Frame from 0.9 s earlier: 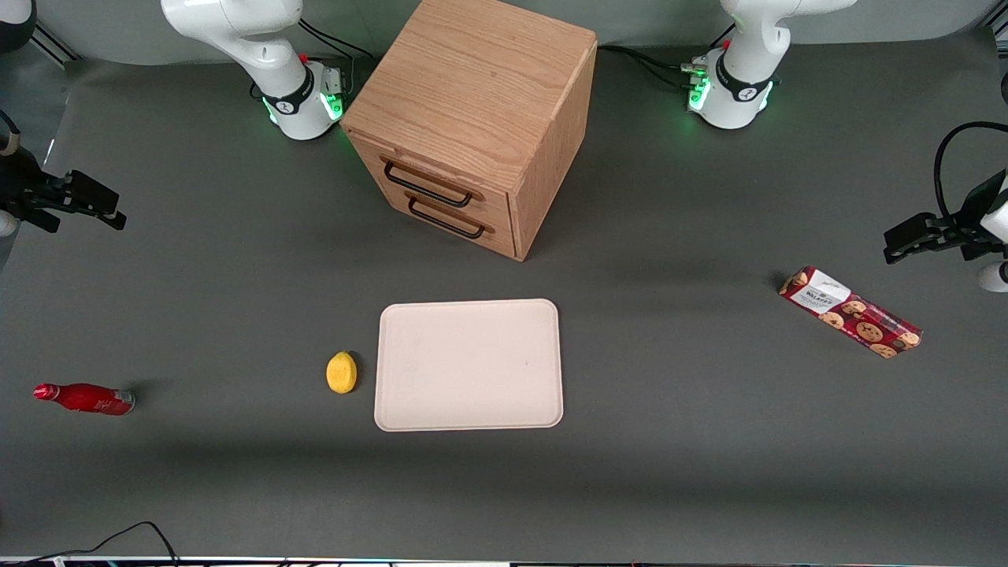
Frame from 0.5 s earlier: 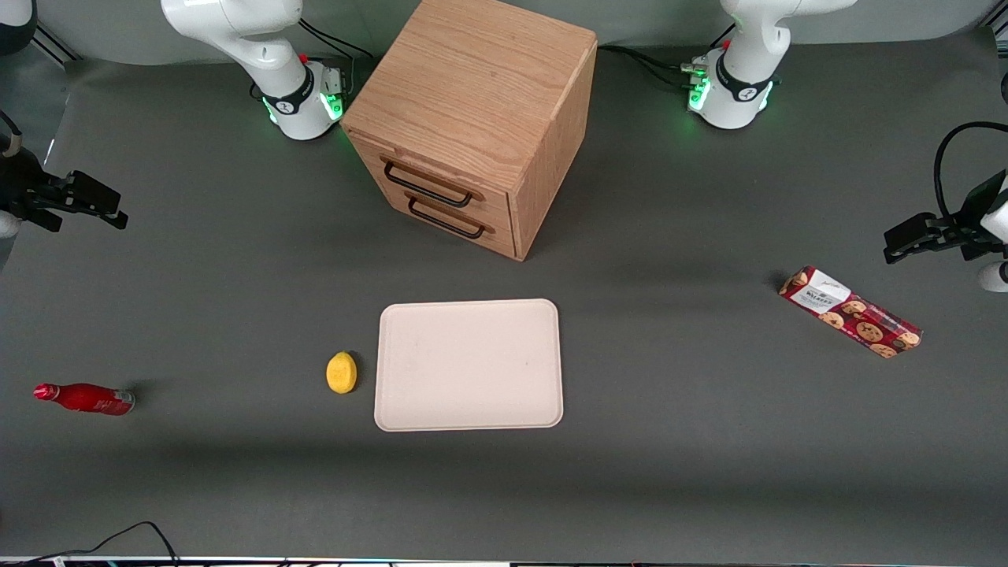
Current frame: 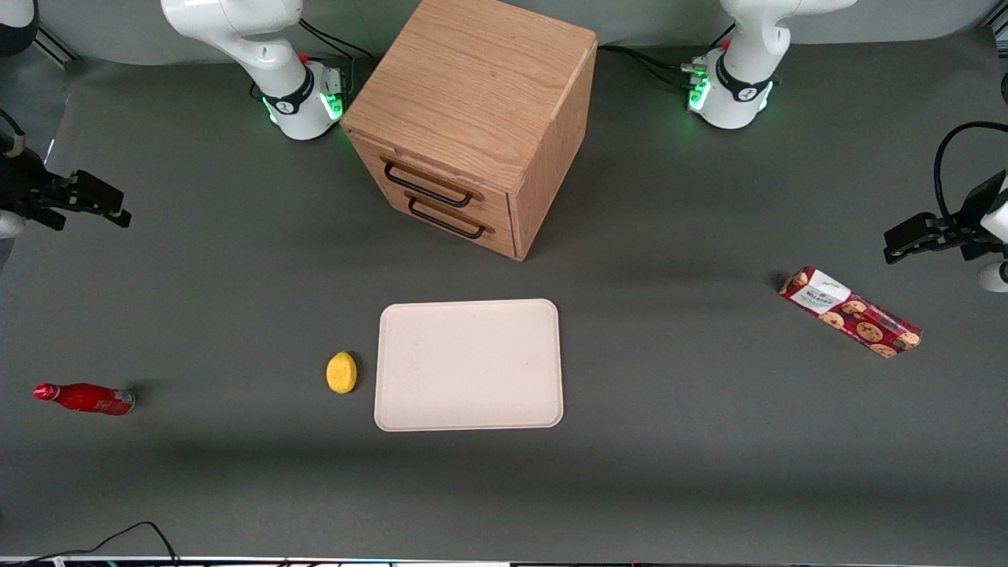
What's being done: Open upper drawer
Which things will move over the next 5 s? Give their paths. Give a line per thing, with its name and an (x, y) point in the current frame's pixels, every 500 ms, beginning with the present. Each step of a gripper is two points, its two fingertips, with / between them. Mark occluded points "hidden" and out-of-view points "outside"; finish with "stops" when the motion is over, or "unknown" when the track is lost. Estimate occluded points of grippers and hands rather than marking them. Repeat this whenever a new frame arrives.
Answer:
upper wooden drawer with black handle: (463, 128) (463, 128) (463, 128) (463, 128) (463, 128) (463, 128) (463, 128) (463, 128) (463, 128) (450, 150) (441, 167)
gripper: (68, 225)/(128, 222) (160, 205)/(217, 189) (273, 170)/(326, 139) (328, 171)/(371, 137) (377, 201)/(414, 165) (388, 219)/(419, 181) (395, 217)/(424, 179) (403, 226)/(432, 190) (406, 231)/(433, 194) (383, 252)/(409, 215) (368, 272)/(395, 234)

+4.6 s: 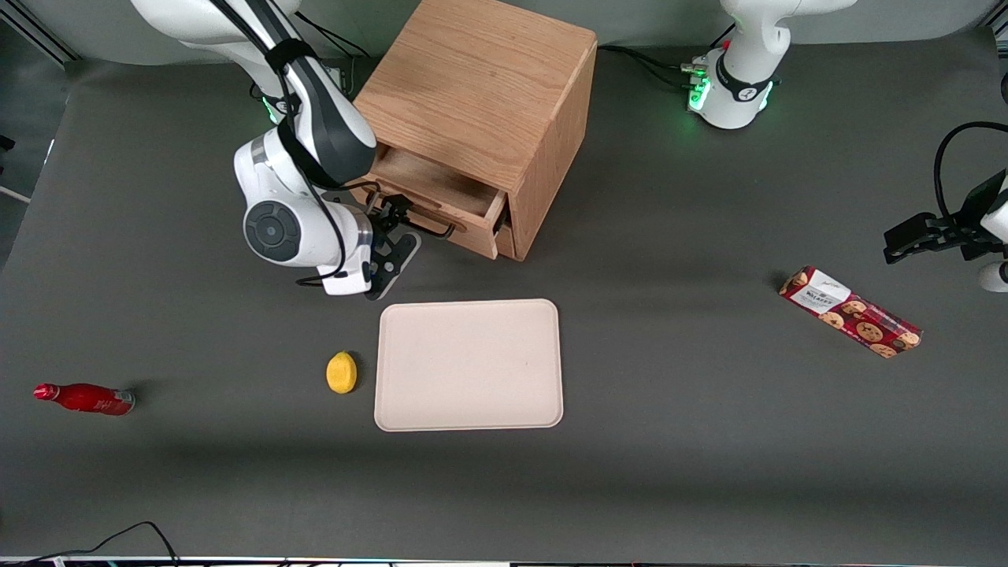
upper wooden drawer with black handle: (447, 156) (439, 170) (432, 184) (424, 198) (418, 209) (412, 220) (408, 227) stops
gripper: (379, 256)/(406, 219) (366, 277)/(392, 240) (365, 286)/(390, 247) (358, 304)/(383, 265) (348, 320)/(373, 281) (342, 330)/(366, 290) (338, 337)/(362, 296) (337, 341)/(360, 299) (329, 328)/(353, 283) (238, 281)/(278, 233) (148, 231)/(206, 212)

